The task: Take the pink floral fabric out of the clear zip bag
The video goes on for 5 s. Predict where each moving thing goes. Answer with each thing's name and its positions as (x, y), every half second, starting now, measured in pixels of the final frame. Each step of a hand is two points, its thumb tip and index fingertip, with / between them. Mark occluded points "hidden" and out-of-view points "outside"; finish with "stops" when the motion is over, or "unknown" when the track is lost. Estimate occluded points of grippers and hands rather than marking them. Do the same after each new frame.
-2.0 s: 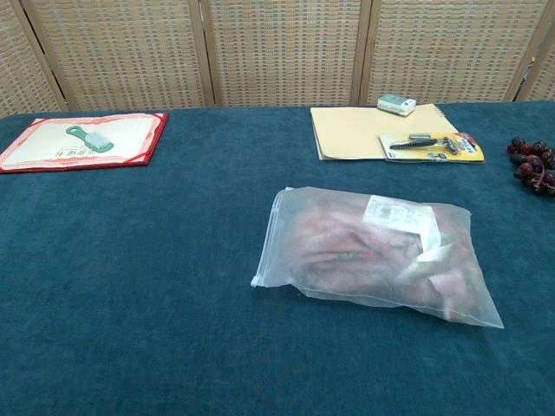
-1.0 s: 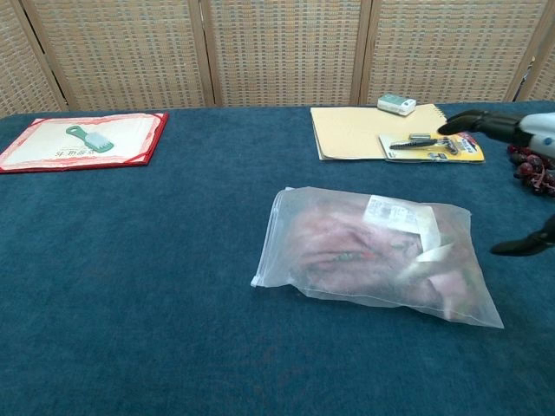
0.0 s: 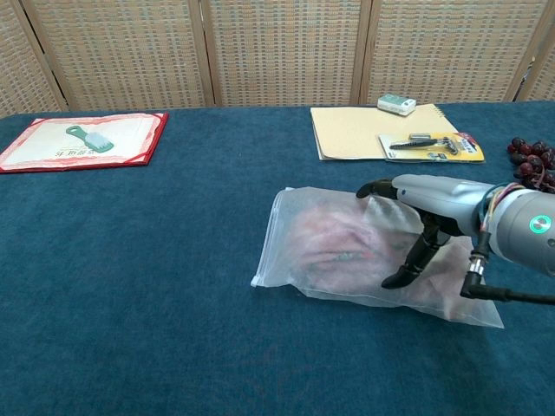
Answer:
clear zip bag: (376, 252) (376, 253) (371, 248) (319, 191) (236, 159) (220, 150) (217, 149) (221, 148) (224, 144) (227, 143) (237, 142)
pink floral fabric: (384, 254) (384, 255) (382, 251) (329, 195) (245, 164) (231, 156) (228, 155) (231, 153) (233, 148) (238, 147) (245, 146)
left hand: outside outside outside outside (18, 110)/(52, 46) (105, 133)/(126, 89) (119, 139)/(147, 93) (138, 143)/(169, 99) (157, 151)/(190, 109) (160, 139)/(186, 115) (165, 139)/(186, 121)
right hand: (382, 285)/(356, 196) (395, 296)/(365, 204) (375, 263)/(365, 214) (330, 208)/(317, 156) (253, 178)/(240, 125) (237, 170)/(227, 117) (235, 169)/(225, 115) (236, 167)/(227, 112) (235, 160)/(225, 105) (239, 164)/(231, 105) (245, 161)/(238, 101)

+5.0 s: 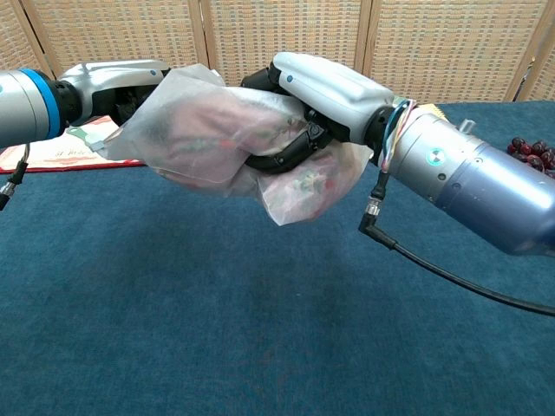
clear zip bag: (237, 142) (245, 169) (240, 196) stops
pink floral fabric: (245, 146) (247, 172) (238, 197) (238, 196) (238, 195) (238, 196) (237, 195) stops
left hand: (165, 139)/(186, 121) (171, 151)/(192, 135) (178, 159)/(199, 143) (180, 156)/(200, 140) (180, 153)/(200, 137) (180, 154)/(200, 138) stops
right hand: (245, 161)/(238, 101) (311, 177)/(279, 114) (385, 225)/(324, 184) (392, 282)/(327, 268) (349, 289)/(287, 278) (329, 294)/(269, 284) (319, 294)/(262, 284) (310, 286)/(248, 268) (305, 281)/(250, 263) (298, 277)/(255, 262) (295, 275)/(261, 263)

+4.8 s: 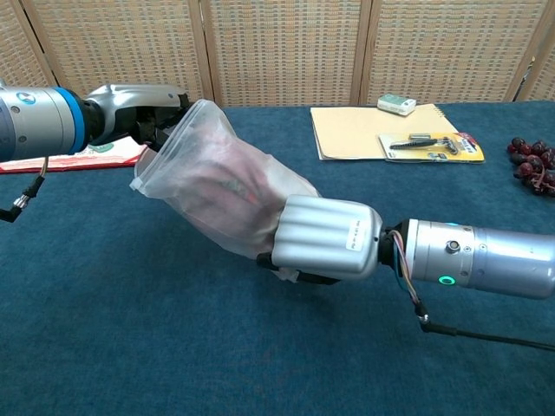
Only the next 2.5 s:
clear zip bag: (238, 193) (242, 192) (253, 185) (307, 179) (371, 175) (391, 176)
pink floral fabric: (234, 193) (234, 190) (220, 170) (145, 119) (56, 113) (74, 172)
left hand: (179, 157)/(199, 142) (177, 155)/(197, 139) (157, 130)/(176, 109) (76, 70)/(92, 46) (10, 41)/(24, 21) outside
right hand: (294, 276)/(259, 263) (297, 275)/(263, 263) (325, 267)/(291, 257) (389, 236)/(357, 226) (450, 205)/(418, 195) (492, 207)/(416, 162)

